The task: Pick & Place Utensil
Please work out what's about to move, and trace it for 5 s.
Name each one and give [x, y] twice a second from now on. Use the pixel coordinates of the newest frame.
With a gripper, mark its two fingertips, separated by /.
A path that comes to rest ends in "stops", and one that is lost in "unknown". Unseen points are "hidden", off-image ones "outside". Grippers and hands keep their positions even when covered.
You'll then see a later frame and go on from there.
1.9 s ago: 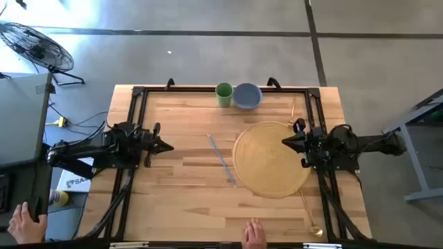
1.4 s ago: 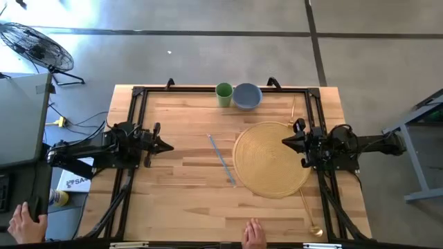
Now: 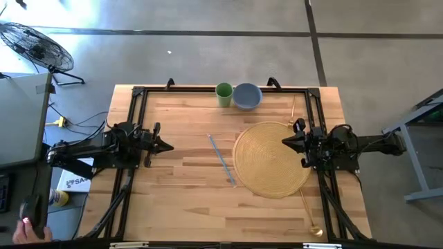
robot's right gripper: [283, 141]/[282, 141] [283, 141]/[282, 141] [283, 141]/[282, 141] [283, 141]/[282, 141] [283, 141]/[282, 140] [291, 123]/[291, 122] [284, 129]/[284, 128] [263, 130]/[263, 128] [248, 122]/[251, 116] [243, 109]/[245, 103] [239, 109]/[241, 104]

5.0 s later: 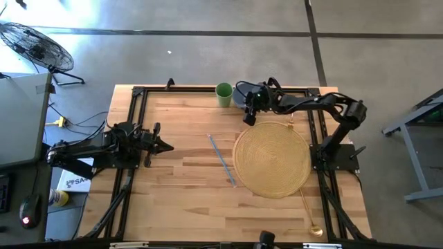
blue bowl: [247, 96] [247, 96] [247, 96] [247, 95] [248, 95] [250, 95] [258, 110] [264, 130] [269, 148] [274, 149] [276, 152]
robot's right gripper: [239, 109]/[241, 104] [240, 110]/[242, 105] [241, 109]/[243, 105] [241, 108]/[242, 105] [241, 107]/[241, 106] [243, 106]/[243, 106] [246, 114]/[246, 114] [255, 148]/[255, 148] [267, 162]/[267, 162] stops

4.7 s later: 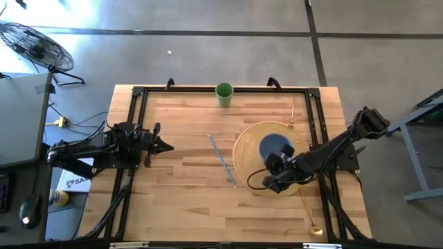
robot's right gripper: [266, 163]/[266, 163] [267, 165]/[267, 165] [266, 167]/[267, 166] [267, 169]/[269, 166] [266, 166]/[269, 159] [277, 133]/[283, 129] [289, 114]/[296, 113] [291, 115]/[297, 115] [288, 112]/[294, 114] [289, 114]/[294, 115] [291, 115]/[291, 115]

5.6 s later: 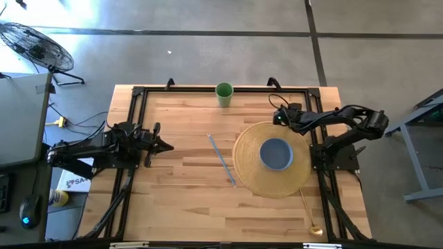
gold fork: [289, 115] [282, 112] [275, 109] [274, 110] [273, 111] [273, 111] [273, 111] [273, 111] [274, 112] [274, 113] [272, 121]
robot's right gripper: [290, 116]/[290, 116] [284, 112]/[285, 112] [273, 113]/[274, 112] [274, 113]/[275, 113] [267, 105]/[269, 103] [266, 105]/[269, 102] [263, 104]/[266, 102] [266, 106]/[270, 104] [271, 111]/[274, 110] [271, 110]/[272, 110] [266, 100]/[266, 100]

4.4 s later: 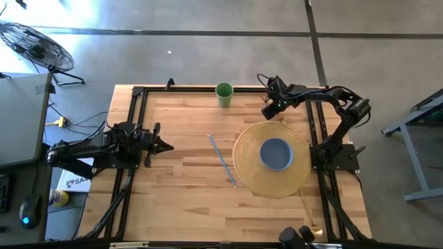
gold fork: [274, 112] [272, 120] [270, 127] [268, 136] [270, 147] stops
robot's right gripper: [272, 110]/[272, 110] [267, 100]/[267, 100] [266, 117]/[267, 117] [265, 141]/[266, 141] [267, 150]/[267, 149] [268, 149]/[269, 148] [268, 147]/[268, 146] [267, 148]/[269, 146] [267, 150]/[268, 149] [268, 153]/[269, 152] [269, 155]/[269, 154]

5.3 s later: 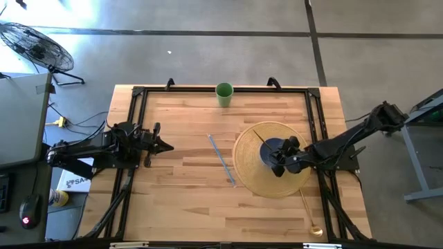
robot's right gripper: [269, 154]/[270, 153] [268, 149]/[268, 149] [268, 173]/[268, 173] [288, 200]/[288, 200] [304, 205]/[307, 203] [305, 210]/[309, 208] [306, 212]/[310, 210] [307, 215]/[311, 213] [308, 215]/[312, 213] [307, 213]/[311, 212] [306, 211]/[308, 210]

